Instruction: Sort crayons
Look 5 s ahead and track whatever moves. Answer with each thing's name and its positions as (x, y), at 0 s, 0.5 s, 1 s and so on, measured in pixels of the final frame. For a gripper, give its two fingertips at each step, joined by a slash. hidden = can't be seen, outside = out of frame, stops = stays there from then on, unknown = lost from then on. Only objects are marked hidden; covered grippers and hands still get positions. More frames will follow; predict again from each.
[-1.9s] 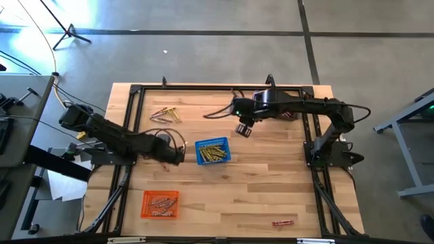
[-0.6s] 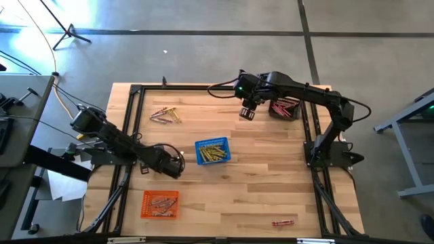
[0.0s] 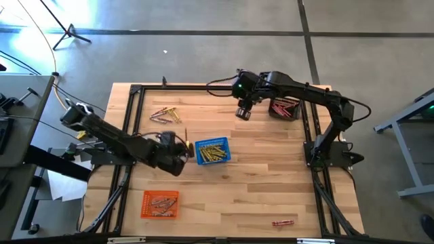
red crayon: (186, 136) (187, 106) (194, 96) (199, 96) (203, 95) (204, 94) (204, 93) (208, 94) (215, 100) (221, 108) (226, 119)
robot's left gripper: (188, 145)/(188, 145) (191, 112)/(191, 112) (198, 104)/(198, 104) (205, 105)/(205, 105) (205, 105)/(205, 105) (204, 103)/(204, 103) (205, 102)/(205, 102) (206, 102)/(206, 102) (208, 103)/(208, 103) (200, 115)/(200, 115) (185, 120)/(185, 120)
robot's right gripper: (240, 104)/(242, 100) (204, 104)/(206, 99) (200, 107)/(201, 102) (200, 104)/(201, 99) (202, 99)/(204, 95) (204, 99)/(205, 95) (208, 94)/(210, 91) (206, 93)/(207, 90) (202, 95)/(204, 92) (235, 111)/(236, 107) (235, 114)/(236, 109)

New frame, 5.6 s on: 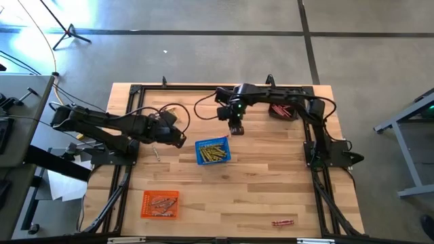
red crayon: (231, 132) (233, 133) (234, 135) (232, 137) (230, 136) (231, 123) (244, 106) (277, 105) (280, 108) stops
robot's left gripper: (176, 127)/(176, 127) (168, 124)/(168, 124) (168, 121)/(168, 121) (168, 121)/(168, 121) (168, 121)/(168, 121) (169, 119)/(169, 119) (169, 116)/(169, 116) (166, 108)/(166, 108) (167, 111)/(167, 111) (162, 112)/(162, 112) (155, 116)/(156, 121)
robot's right gripper: (231, 129)/(230, 125) (233, 132)/(232, 128) (231, 134)/(230, 130) (228, 138)/(226, 134) (225, 139)/(223, 135) (227, 133)/(227, 132) (245, 105)/(245, 104) (283, 107)/(283, 107) (285, 109)/(289, 108) (276, 111)/(280, 110) (274, 112)/(278, 111)

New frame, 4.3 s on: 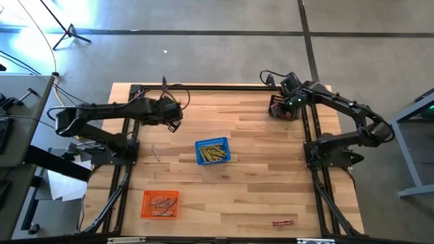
silver crayon: hidden (159, 121) (159, 121) (159, 122) (164, 123) (170, 123) hidden hidden hidden (159, 200) (159, 200)
robot's left gripper: (165, 113)/(165, 113) (158, 115)/(158, 117) (158, 116)/(159, 120) (161, 121)/(162, 125) (162, 125)/(162, 125) (168, 122)/(168, 122) (177, 141)/(177, 141) (163, 196)/(163, 196) (161, 205)/(162, 206) (181, 188)/(182, 192) (180, 124)/(183, 127)
robot's right gripper: (278, 112)/(282, 111) (275, 111)/(279, 110) (272, 110)/(276, 109) (271, 109)/(275, 107) (271, 109)/(275, 107) (261, 105)/(264, 104) (255, 106)/(258, 105) (256, 108)/(259, 106) (257, 110)/(260, 108) (255, 114)/(258, 111) (255, 109)/(258, 106)

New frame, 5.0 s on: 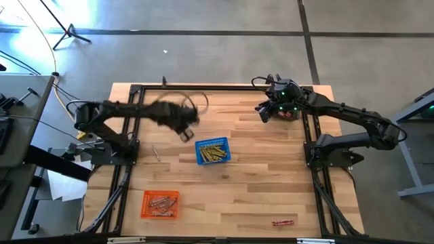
red crayon: hidden hidden (165, 117) (165, 117) (165, 117) (165, 120) (165, 123) (165, 125) (183, 122) (204, 117) (215, 108)
robot's left gripper: (180, 124)/(183, 127) (173, 114)/(175, 118) (165, 117)/(166, 121) (166, 117)/(166, 121) (167, 115)/(167, 119) (166, 115)/(167, 118) (165, 116)/(165, 120) (164, 125)/(164, 125) (170, 129)/(170, 130) (203, 123)/(203, 123) (224, 97)/(224, 97)
robot's right gripper: (255, 109)/(258, 106) (258, 103)/(262, 100) (258, 103)/(262, 100) (259, 103)/(262, 100) (261, 99)/(265, 97) (262, 99)/(265, 96) (262, 99)/(265, 96) (262, 99)/(265, 96) (262, 99)/(265, 96) (262, 99)/(265, 96) (244, 93)/(247, 90)

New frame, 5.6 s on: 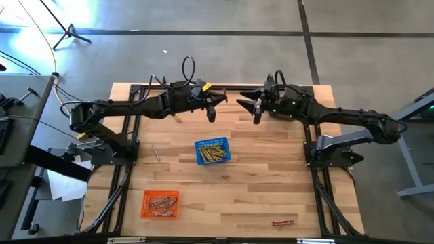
red crayon: (225, 96) (226, 98) (225, 97) (238, 95) (255, 96) (275, 105) (280, 108) stops
robot's left gripper: (226, 96)/(226, 96) (227, 98)/(227, 98) (226, 99)/(226, 99) (226, 98)/(226, 98) (224, 96)/(227, 99) (225, 99)/(228, 102) (211, 103)/(213, 107) (175, 113)/(179, 115) (177, 115)/(181, 117) (178, 116)/(182, 117) (182, 118)/(182, 118)
robot's right gripper: (238, 100)/(240, 93) (227, 99)/(230, 92) (220, 98)/(224, 90) (222, 94)/(222, 93) (256, 80)/(257, 80) (278, 103)/(279, 103) (263, 103)/(267, 101) (241, 102)/(243, 99) (240, 106)/(242, 103) stops

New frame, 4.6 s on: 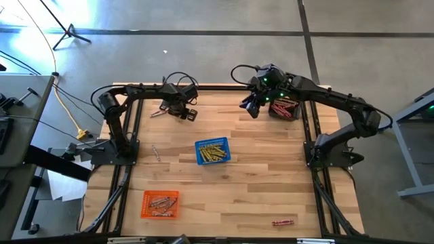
gold crayon: (177, 116) (180, 117) (196, 137) (207, 148) (210, 148) stops
gold crayon: (172, 117) (170, 117) hidden hidden hidden (170, 117) hidden hidden hidden hidden (209, 144)
robot's left gripper: (179, 117)/(183, 118) (182, 117)/(183, 118) (200, 139)/(200, 139) (206, 147)/(206, 149) (197, 132)/(198, 135) (172, 115)/(176, 116) (168, 118)/(171, 118) (171, 120)/(171, 120) (199, 125)/(199, 125) (204, 136)/(204, 137) (208, 142)/(208, 145)
robot's right gripper: (241, 106)/(242, 103) (241, 106)/(242, 103) (241, 102)/(243, 99) (242, 103)/(244, 99) (245, 105)/(247, 102) (250, 106)/(253, 102) (252, 106)/(254, 102) (252, 106)/(254, 102) (250, 104)/(252, 101) (244, 98)/(247, 95) (244, 98)/(247, 95)

